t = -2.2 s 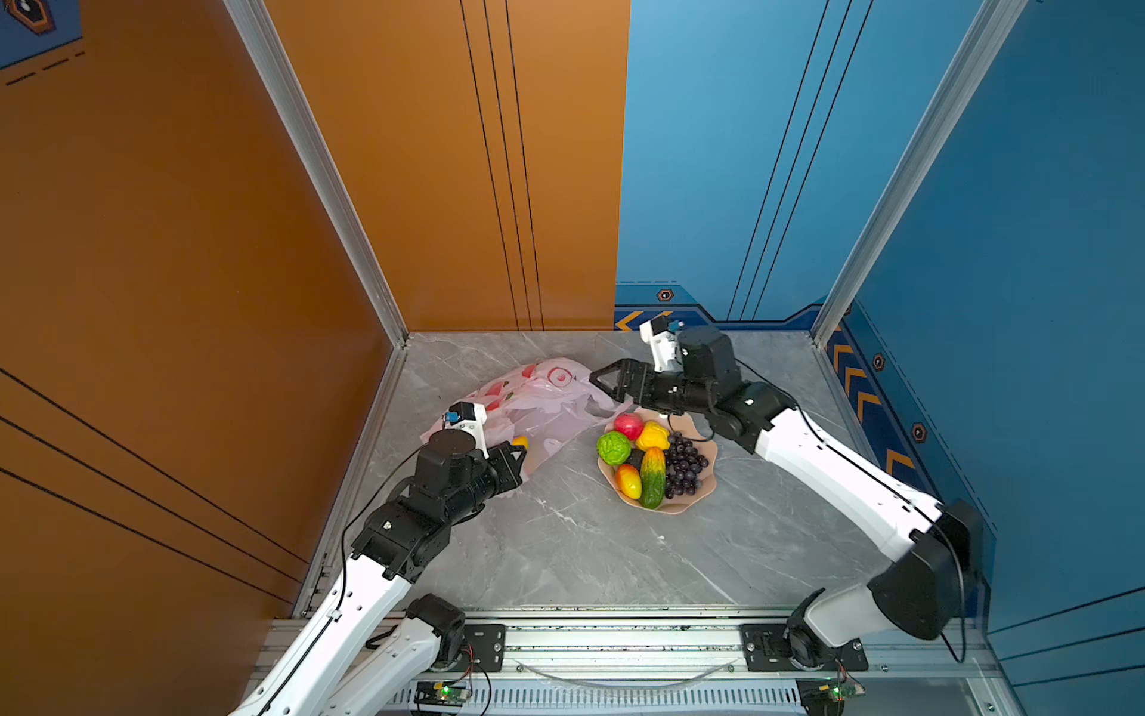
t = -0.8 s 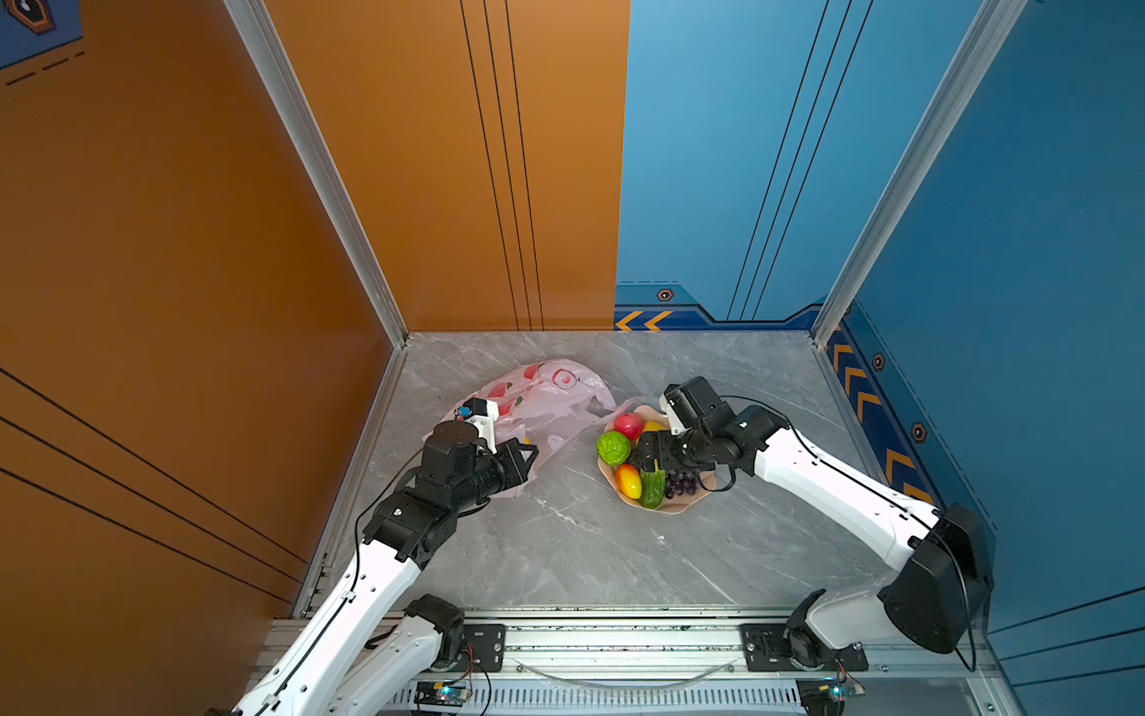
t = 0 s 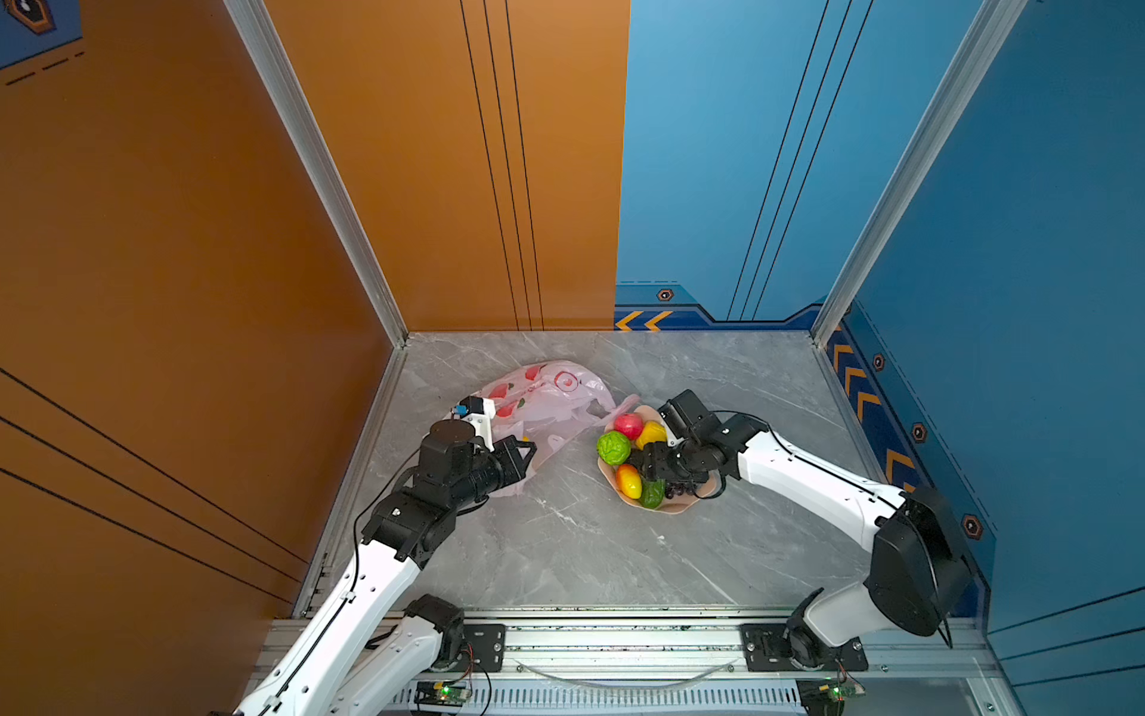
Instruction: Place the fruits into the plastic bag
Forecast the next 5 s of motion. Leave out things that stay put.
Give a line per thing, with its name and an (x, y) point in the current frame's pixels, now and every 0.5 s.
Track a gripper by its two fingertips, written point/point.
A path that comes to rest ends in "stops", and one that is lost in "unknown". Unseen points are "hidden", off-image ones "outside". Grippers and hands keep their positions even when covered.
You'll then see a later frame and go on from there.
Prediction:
green and orange papaya: (653, 478) (653, 478) (654, 479) (655, 480) (657, 475) (667, 456) (683, 429) (686, 412) (671, 406) (646, 410) (606, 427)
robot's right gripper: (641, 470)/(672, 472) (642, 470)/(668, 473) (643, 474)/(667, 477) (644, 476)/(664, 478) (646, 475)/(663, 477) (659, 450)/(675, 453) (679, 424)/(695, 429) (678, 405)/(691, 411) (664, 398)/(674, 405) (638, 404)/(647, 412) (597, 426)/(606, 433)

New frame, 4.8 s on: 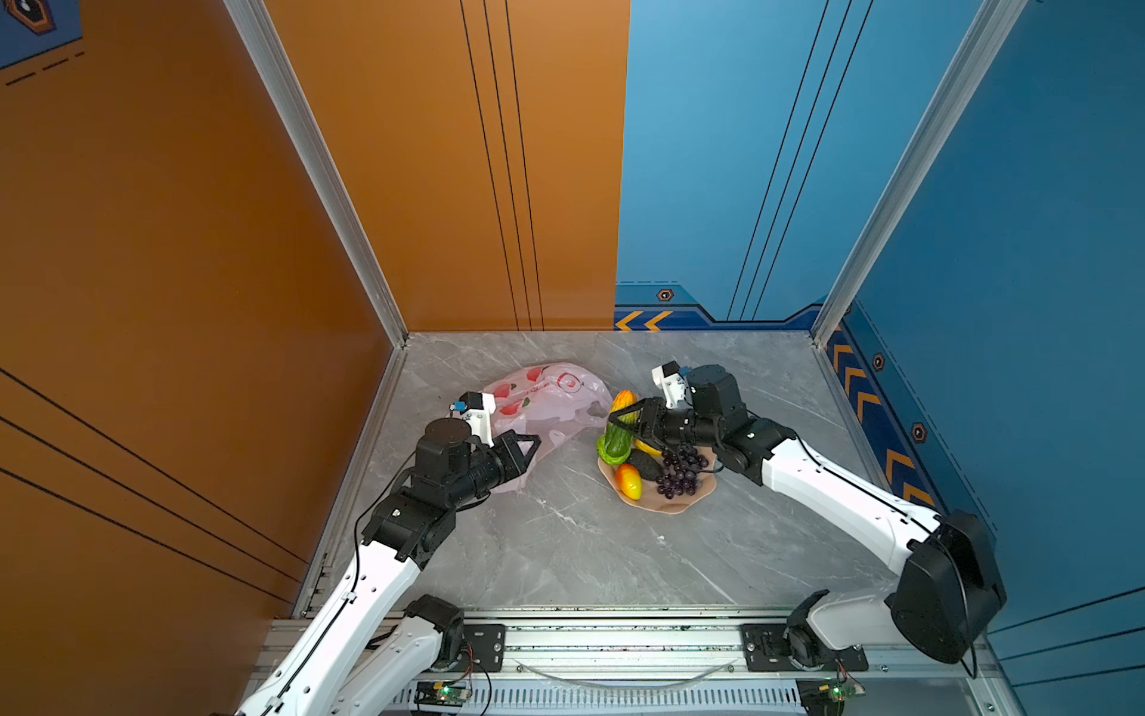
pink strawberry-print plastic bag: (533, 415) (533, 415) (533, 415) (533, 415) (527, 422) (519, 423) (512, 429) (507, 433) (500, 432) stops
green and orange papaya: (621, 422) (585, 433) (554, 447) (546, 459) (549, 440) (549, 437) (558, 463) (553, 467) (544, 447) (538, 431) hidden
robot's left gripper: (538, 439)/(539, 439) (539, 440)/(540, 440) (540, 441)/(541, 440) (541, 441)/(542, 441) (555, 450)/(555, 450) (560, 452)/(560, 452) (546, 448)/(546, 448) (545, 454)/(546, 454) (549, 463)/(549, 462) (552, 461)/(552, 460) (539, 447)/(540, 447)
robot's right gripper: (612, 419)/(622, 427) (579, 429)/(588, 436) (542, 441)/(550, 450) (536, 460)/(545, 469) (532, 429)/(540, 441) (534, 425)/(543, 434) (550, 464)/(564, 467) (543, 466)/(557, 468) (530, 447)/(543, 453) (516, 426)/(527, 434) (497, 447)/(509, 450)

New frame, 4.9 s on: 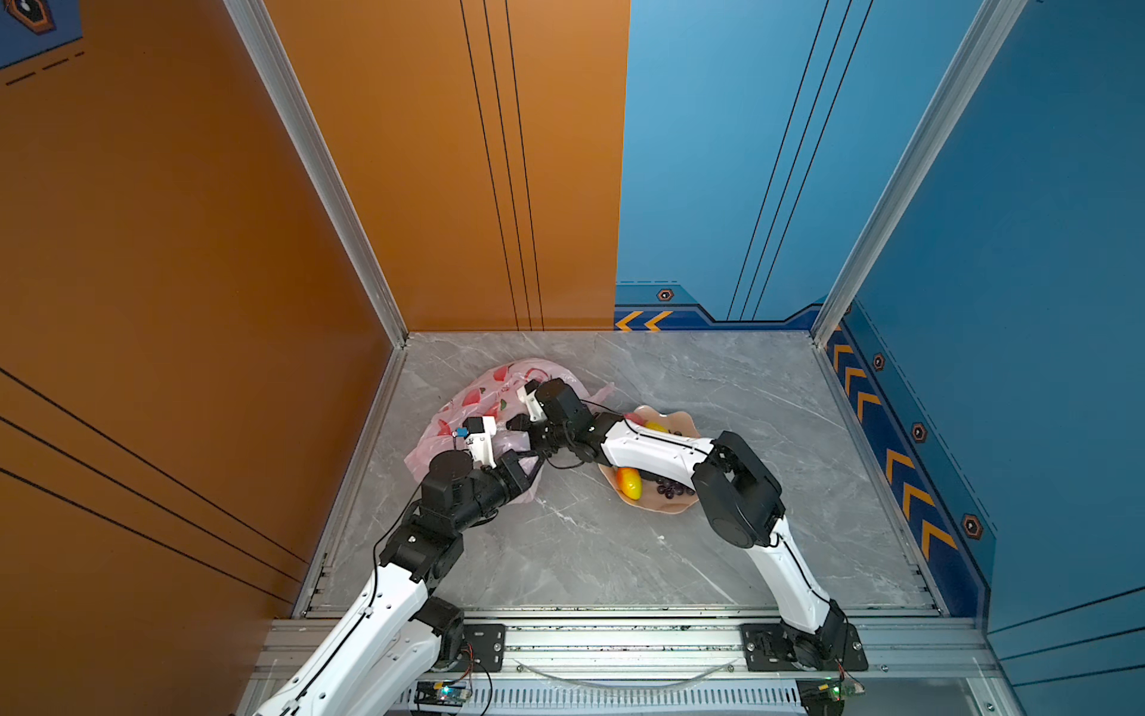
pink strawberry-print plastic bag: (494, 426) (485, 437) (475, 441) (476, 439) (480, 439) (480, 439) (480, 438) (503, 425) (522, 416) (518, 416) (512, 417)
green and orange papaya: hidden hidden hidden hidden (506, 458) (506, 458) (505, 457) (517, 447) stops
robot's left gripper: (544, 453)/(544, 453) (534, 442)/(535, 441) (535, 449)/(536, 449) (525, 450)/(525, 449) (520, 451)/(521, 451) (520, 452)/(521, 451) (519, 451)/(520, 451) (515, 448)/(516, 447) (517, 445)/(518, 444) (526, 444)/(526, 444) (531, 446)/(531, 445)
robot's right gripper: (492, 439)/(504, 443) (502, 455)/(518, 459) (479, 448)/(508, 457) (510, 417)/(540, 429) (534, 378)/(561, 398) (531, 405)/(557, 432) (518, 391)/(533, 415) (552, 366)/(553, 367) (558, 345)/(560, 348) (553, 344)/(572, 363) (617, 352)/(654, 364)

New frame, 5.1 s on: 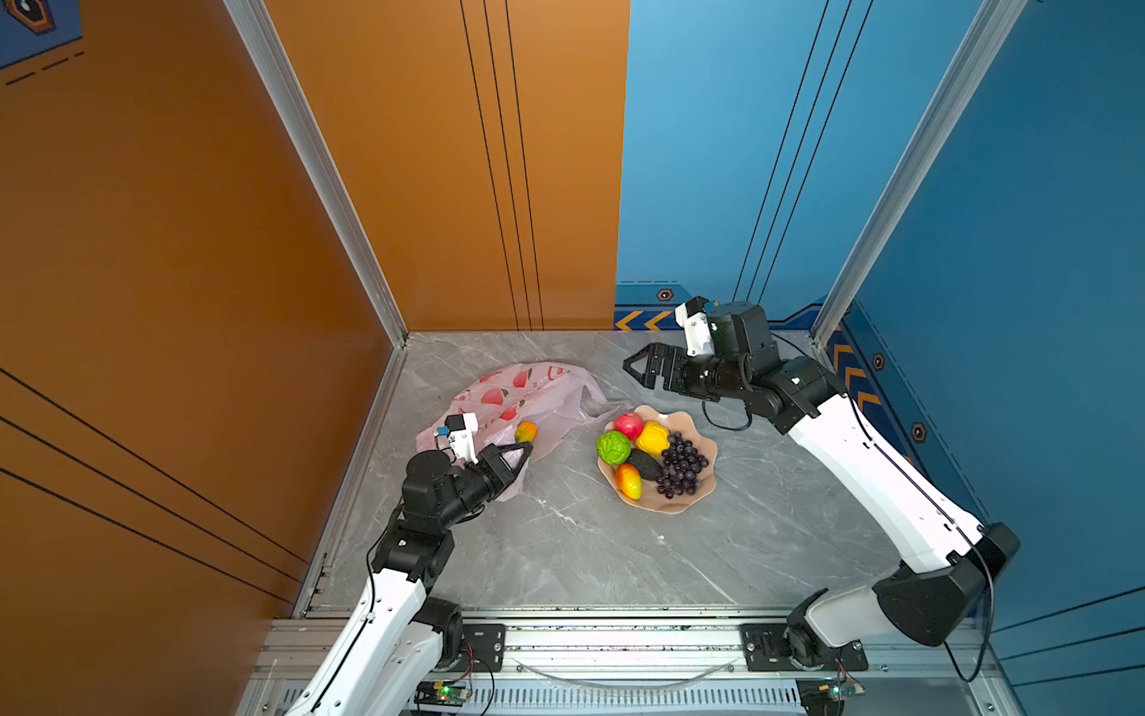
round bumpy green fruit: (614, 447) (614, 447) (614, 447) (614, 447) (612, 447) (611, 446) (613, 441) (589, 432) (554, 428) hidden hidden
robot's right gripper: (627, 366)/(667, 375) (643, 425)/(687, 426) (617, 449)/(657, 444) (598, 451)/(634, 452) (596, 446)/(630, 453) (602, 446)/(624, 450) (612, 446)/(633, 451) (588, 429)/(605, 436) (537, 428)/(551, 438) (502, 446)/(514, 457) (484, 447)/(504, 466)

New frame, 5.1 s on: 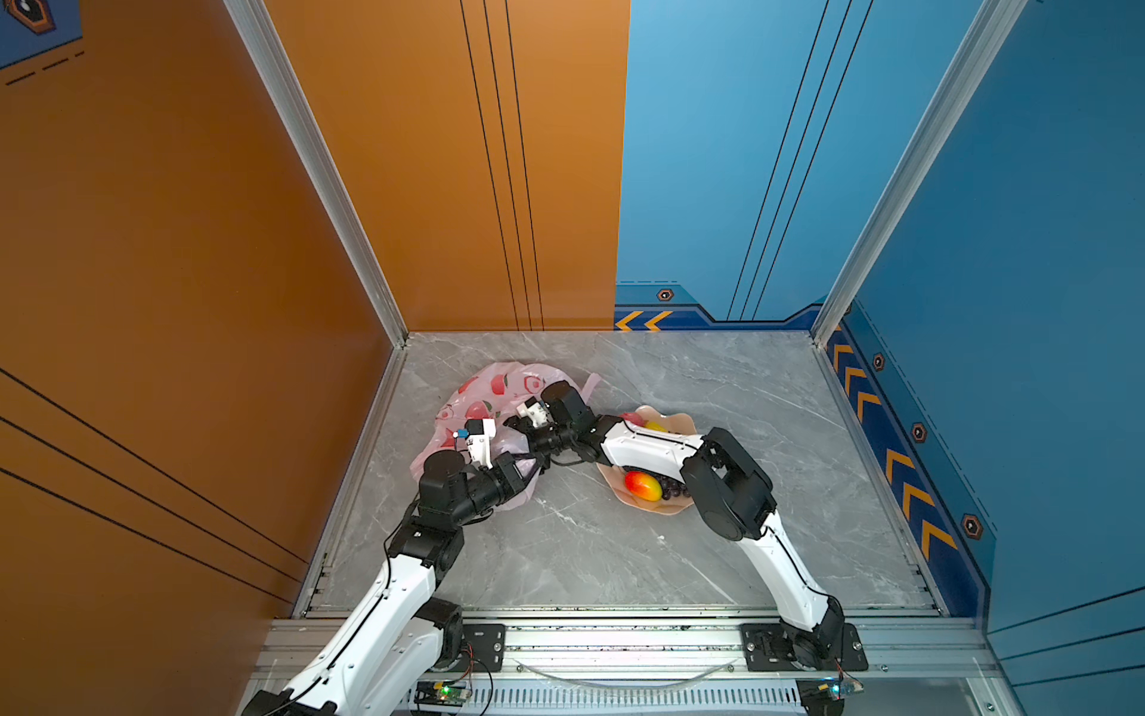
robot's right gripper: (484, 447)/(504, 466) (487, 450)/(508, 467) (522, 431)/(548, 443) (561, 424)/(592, 431) (606, 412)/(642, 415) (622, 423)/(664, 420) (617, 443)/(658, 424) (614, 429)/(654, 414) (612, 429)/(648, 420) stops

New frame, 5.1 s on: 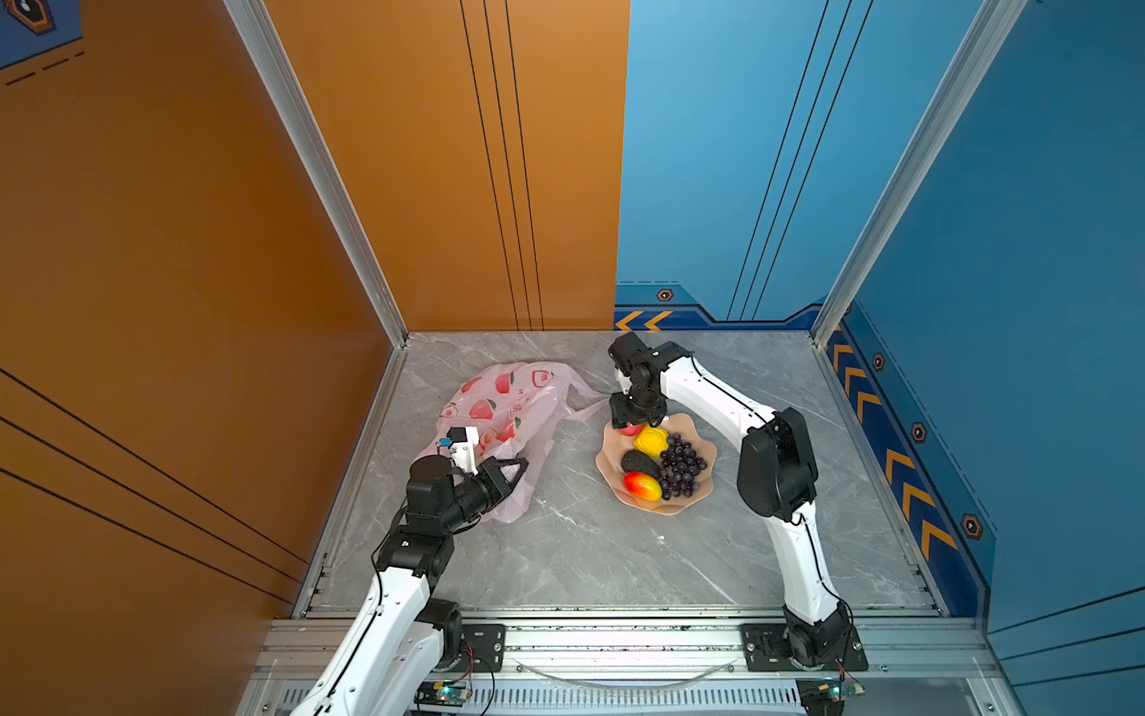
red apple: (630, 422) (642, 410) (644, 422) (605, 419) (563, 435) (531, 444) (525, 433) (519, 422) (528, 432) stops
robot's right gripper: (617, 425)/(640, 420) (629, 410)/(653, 407) (632, 420)/(654, 423) (593, 412)/(610, 420) (538, 434)/(555, 440) (515, 443)/(532, 450) (504, 420)/(521, 431) (493, 402)/(520, 423) (511, 395)/(538, 416) (533, 388)/(560, 407) (567, 379)/(601, 393)

